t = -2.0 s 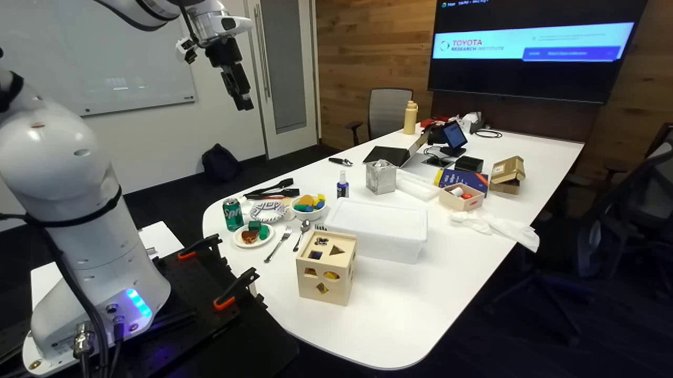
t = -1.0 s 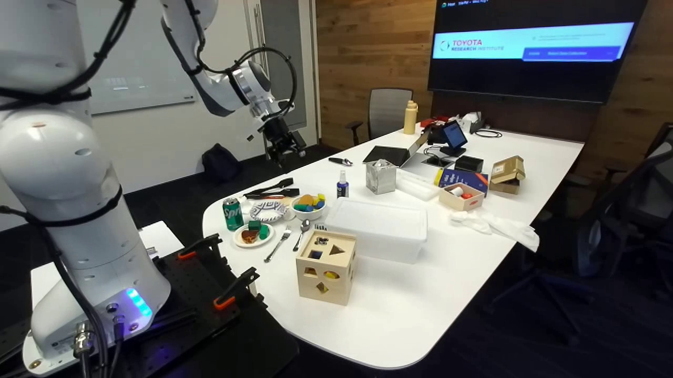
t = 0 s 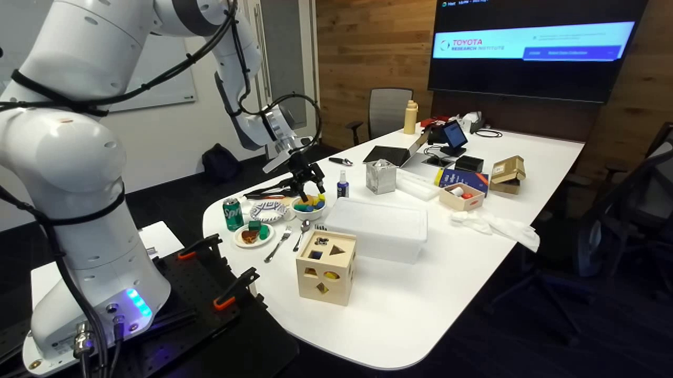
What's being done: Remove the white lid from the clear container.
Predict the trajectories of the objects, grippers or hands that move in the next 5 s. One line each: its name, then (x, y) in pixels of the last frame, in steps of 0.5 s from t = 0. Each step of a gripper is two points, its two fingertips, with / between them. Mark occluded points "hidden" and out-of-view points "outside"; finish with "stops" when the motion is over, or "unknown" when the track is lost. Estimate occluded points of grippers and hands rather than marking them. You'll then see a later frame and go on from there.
white plastic lid: (379, 217) (379, 217) (379, 217) (379, 217) (379, 217) (381, 217) (383, 217) (384, 215) (376, 212) (374, 203) (371, 201)
gripper: (322, 193)/(306, 201) (334, 199)/(317, 207) (341, 204)/(323, 212) (342, 208)/(324, 216) (341, 214)/(329, 219) (341, 213)/(333, 216) (344, 212)/(336, 215) (344, 212)/(335, 213) (337, 205)/(327, 205) (336, 190)/(327, 190) (336, 181)/(329, 182)

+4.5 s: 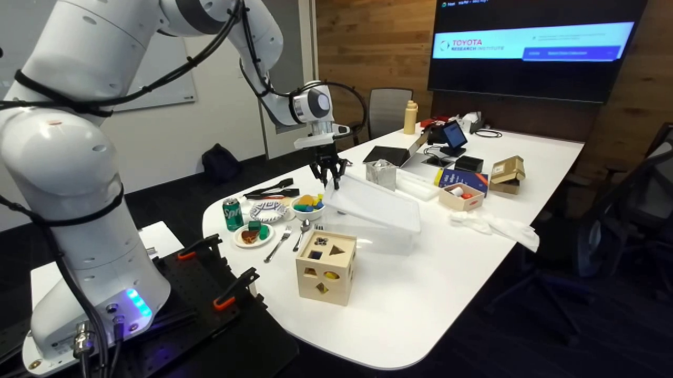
white plastic lid: (373, 203) (371, 201) (373, 204) (383, 216) (388, 221) (388, 222) (388, 222) (388, 222) (393, 222) (403, 223) (412, 223)
gripper: (336, 189)/(328, 190) (335, 180)/(329, 182) (331, 183)/(328, 185) (327, 188)/(327, 190) (324, 188)/(326, 190) (327, 190)/(329, 192) (330, 206)/(327, 205) (327, 220)/(324, 217) (340, 222)/(336, 219) (351, 220)/(347, 216) (363, 217)/(358, 214)

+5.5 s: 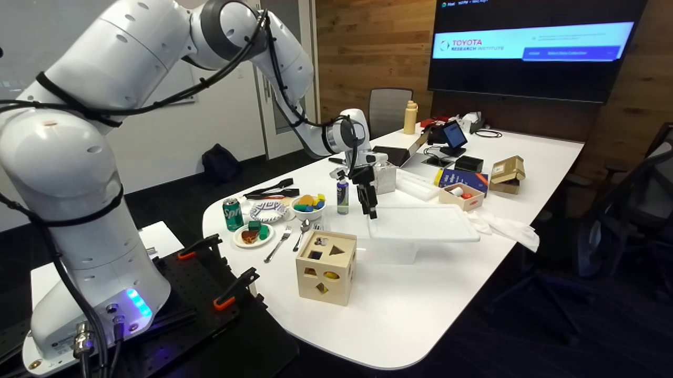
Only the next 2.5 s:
white plastic lid: (421, 223) (424, 222) (429, 223) (447, 230) (466, 239) (486, 251)
gripper: (374, 218)/(367, 214) (376, 219)/(369, 215) (380, 218)/(372, 214) (373, 213)/(365, 209) (343, 193)/(335, 190) (323, 178)/(315, 175)

